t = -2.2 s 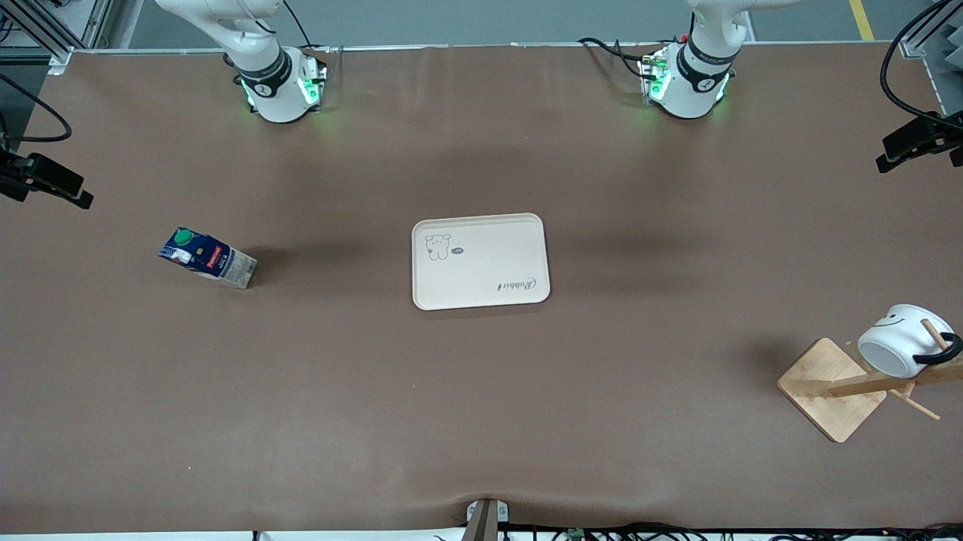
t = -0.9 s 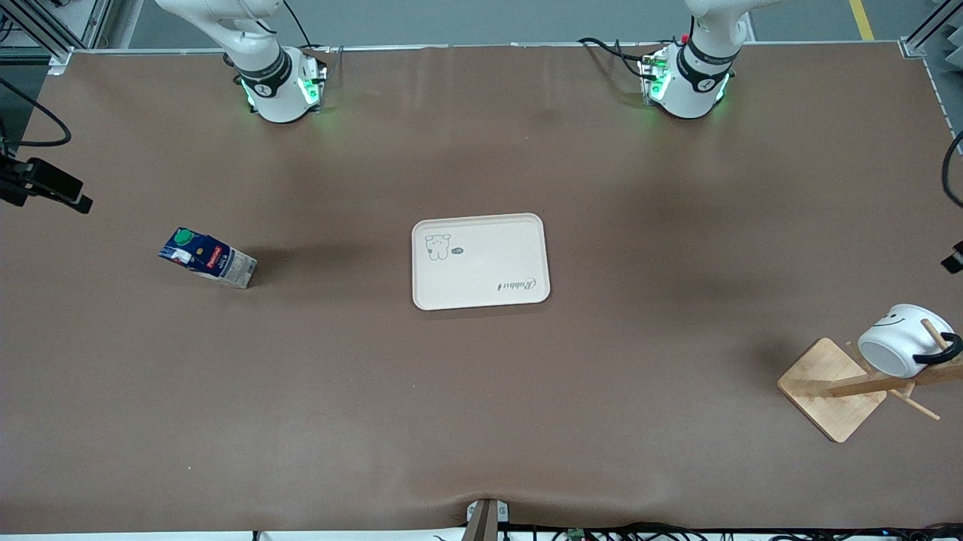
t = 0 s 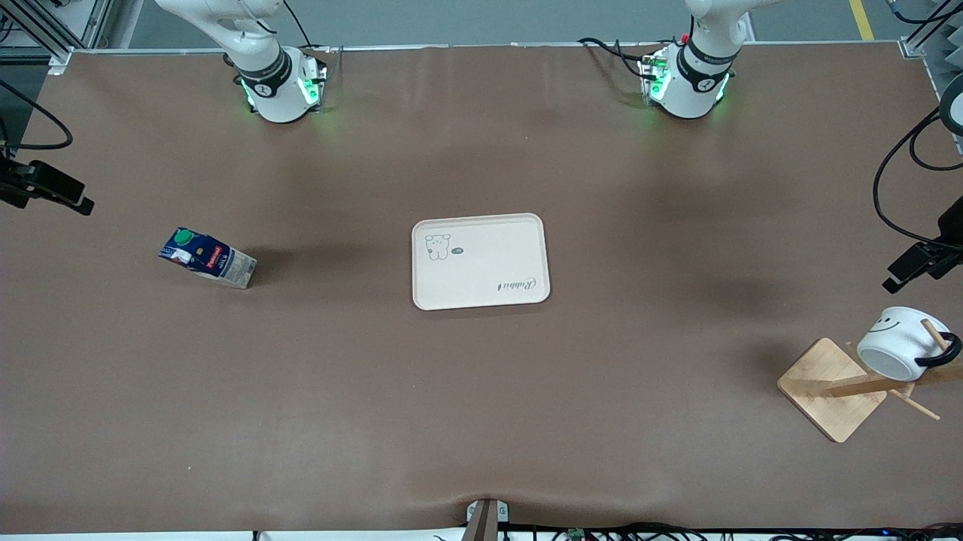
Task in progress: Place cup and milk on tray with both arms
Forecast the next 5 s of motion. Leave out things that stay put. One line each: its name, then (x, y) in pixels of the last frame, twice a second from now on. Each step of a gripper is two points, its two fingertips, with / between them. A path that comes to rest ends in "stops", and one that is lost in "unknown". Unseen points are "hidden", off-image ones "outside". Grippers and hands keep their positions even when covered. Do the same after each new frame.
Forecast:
white smiley cup: (904, 343) (904, 343) (904, 343) (906, 349) (906, 353) (904, 339) (901, 325) (846, 293) (789, 261) (687, 259) (603, 248)
robot's left gripper: (891, 290)/(931, 276) (906, 295)/(950, 284) (888, 315)/(930, 307) (892, 321)/(908, 320) (890, 326)/(899, 326) (893, 323)/(898, 323) (879, 309)/(883, 309) (871, 274)/(876, 274) (775, 242)/(780, 242) (675, 243)/(679, 243) (587, 227)/(591, 227)
robot's right gripper: (29, 203)/(89, 209) (28, 203)/(88, 209) (30, 204)/(89, 211) (29, 206)/(89, 212) (29, 207)/(89, 213) (31, 208)/(90, 214) (29, 208)/(89, 215) (33, 212)/(92, 218) (76, 237)/(128, 244) (109, 245)/(148, 255) (129, 251)/(168, 260)

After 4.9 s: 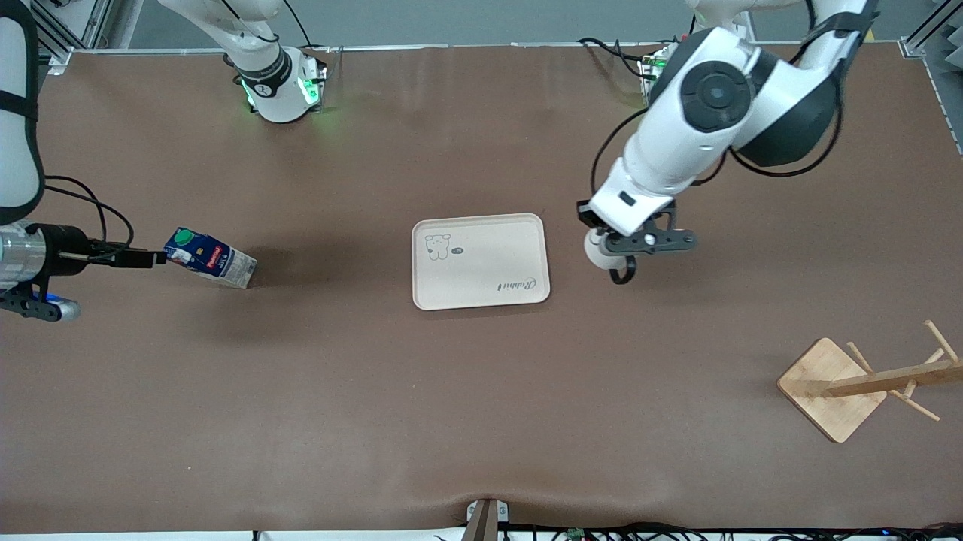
white smiley cup: (609, 248) (584, 246) (564, 250) (541, 240) (527, 234) (522, 240) (522, 240) hidden (522, 240) stops
blue milk carton: (209, 258) (209, 258) (209, 258) (209, 258) (209, 258) (212, 258) (202, 258) (250, 256) (333, 255) (393, 255) (424, 252)
robot's left gripper: (601, 230)/(605, 230) (572, 230)/(576, 230) (551, 237)/(555, 237) (523, 234)/(527, 233) (506, 228)/(509, 228) (502, 236)/(505, 235) (488, 249)/(508, 245) (582, 277)/(635, 268) (795, 277)/(857, 262) (848, 227)/(918, 215) (868, 181)/(937, 172)
robot's right gripper: (124, 248)/(163, 257) (147, 248)/(185, 256) (158, 236)/(195, 244) (161, 239)/(197, 249) (171, 239)/(206, 250) (183, 243)/(207, 250) (168, 242)/(188, 249) (214, 240)/(235, 246) (315, 231)/(339, 234) (380, 227)/(404, 229) (404, 230)/(427, 234)

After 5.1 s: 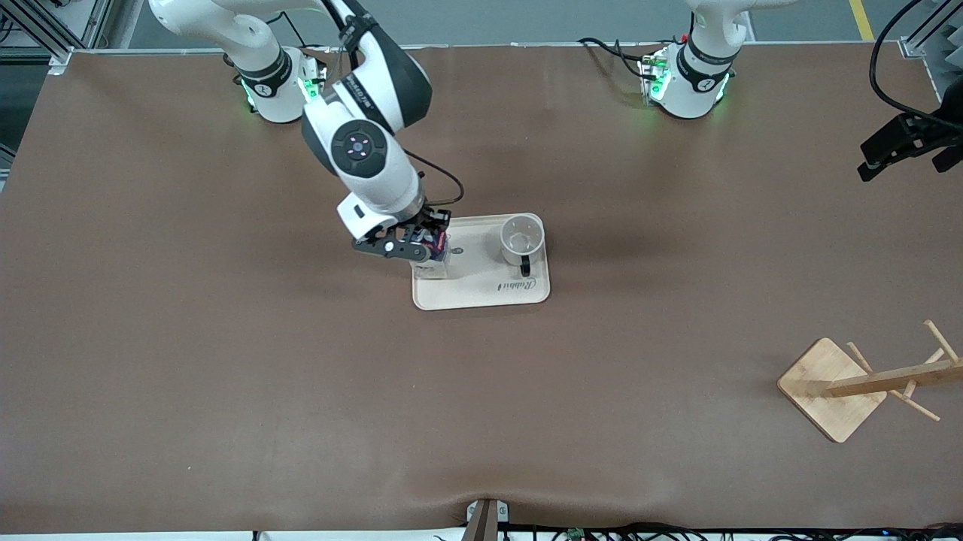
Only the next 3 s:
robot's left gripper: (863, 176)/(931, 168) (858, 174)/(926, 166) (858, 172)/(926, 164) (853, 174)/(921, 166) (838, 175)/(905, 169) (822, 175)/(889, 171) (819, 174)/(885, 170)
robot's right gripper: (412, 226)/(435, 230) (417, 228)/(444, 232) (409, 230)/(452, 236) (406, 229)/(450, 236) (350, 248)/(398, 258) (202, 250)/(252, 256) (53, 228)/(106, 236)

